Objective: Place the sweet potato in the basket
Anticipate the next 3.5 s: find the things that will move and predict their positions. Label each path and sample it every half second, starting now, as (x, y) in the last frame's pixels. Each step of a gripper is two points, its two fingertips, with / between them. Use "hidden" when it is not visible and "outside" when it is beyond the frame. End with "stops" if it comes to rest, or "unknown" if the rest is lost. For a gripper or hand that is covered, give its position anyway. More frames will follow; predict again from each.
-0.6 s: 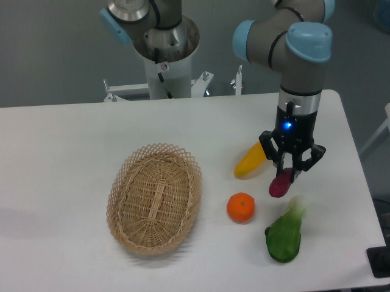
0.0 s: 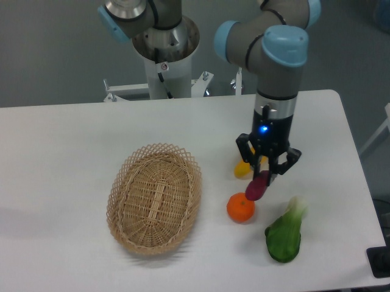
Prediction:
purple sweet potato: (258, 185) (213, 192) (173, 197) (158, 203) stops
gripper: (267, 183)/(257, 179) (224, 184)/(215, 180) (181, 190)/(173, 186) (164, 199)/(154, 193) (168, 202)/(146, 189) (189, 208)/(159, 196) (252, 194)/(219, 183) (299, 159)/(264, 145)

